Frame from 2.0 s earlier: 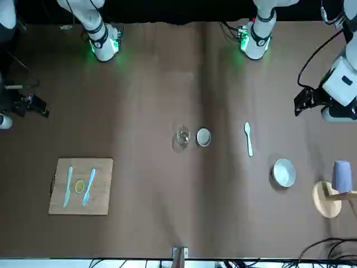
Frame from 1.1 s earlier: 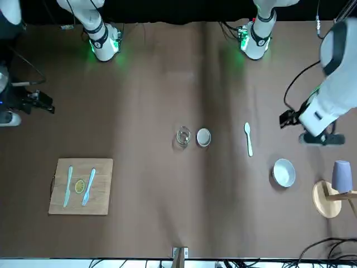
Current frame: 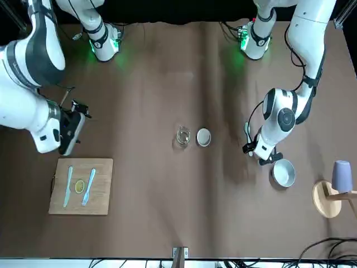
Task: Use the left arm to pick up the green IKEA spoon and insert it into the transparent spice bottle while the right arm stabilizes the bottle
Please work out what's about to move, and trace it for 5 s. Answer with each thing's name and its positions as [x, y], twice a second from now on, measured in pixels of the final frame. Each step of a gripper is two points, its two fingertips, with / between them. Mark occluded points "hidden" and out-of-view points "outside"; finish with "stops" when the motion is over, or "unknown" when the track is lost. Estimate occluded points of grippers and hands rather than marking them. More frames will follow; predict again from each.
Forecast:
light green plastic spoon: [249, 139] [249, 139] [249, 139] [248, 140] [250, 143] [237, 138] [229, 141] [229, 139] [222, 137] [213, 134] [208, 134]
left gripper: [91, 117]/[79, 142] [116, 122]/[115, 148] [140, 128]/[141, 152] [156, 126]/[157, 148] [168, 123]/[171, 143] [174, 125]/[174, 146] [179, 126]/[178, 147] [183, 126]/[182, 147] stops
right gripper: [244, 152]/[261, 149] [244, 149]/[258, 146] [246, 147]/[252, 146] [247, 147]/[251, 147] [248, 150]/[252, 150] [235, 144]/[240, 144] [226, 146]/[231, 147] [225, 145]/[230, 146] [218, 142]/[222, 144] [209, 138]/[213, 140] [204, 138]/[207, 141]

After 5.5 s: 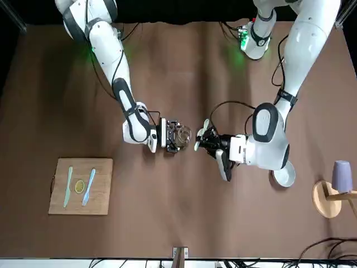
light green plastic spoon: [202, 135] [195, 138] [188, 140] [183, 138] [182, 131] [183, 127] [184, 128] [184, 130] [182, 134] [180, 138] [181, 138]
right gripper: [198, 138]/[200, 141] [191, 141]/[192, 145] [185, 140]/[185, 145] [182, 134]/[181, 139] [182, 125]/[180, 129] [183, 120]/[182, 125] [185, 120]/[182, 126] [186, 121]/[183, 128] [188, 121]/[184, 135] [195, 121]/[190, 146] [207, 123]/[203, 150]

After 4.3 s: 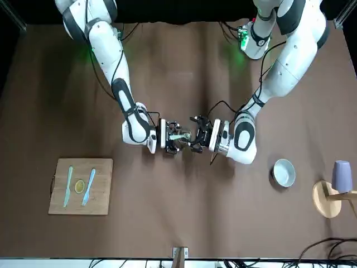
left gripper: [184, 128]/[184, 147] [184, 128]/[183, 149] [180, 129]/[180, 150] [171, 130]/[172, 152] [149, 133]/[151, 157] [127, 140]/[127, 165] [107, 150]/[102, 176] [81, 149]/[65, 171] [64, 143]/[42, 151] [58, 135]/[35, 138] [53, 127]/[29, 125]
right gripper: [190, 118]/[186, 143] [200, 123]/[195, 149] [218, 121]/[216, 151] [233, 125]/[239, 151] [246, 135]/[261, 149] [266, 133]/[287, 137] [284, 123]/[308, 121] [292, 112]/[316, 111] [288, 112]/[313, 111] [292, 113]/[317, 111] [295, 113]/[320, 111]

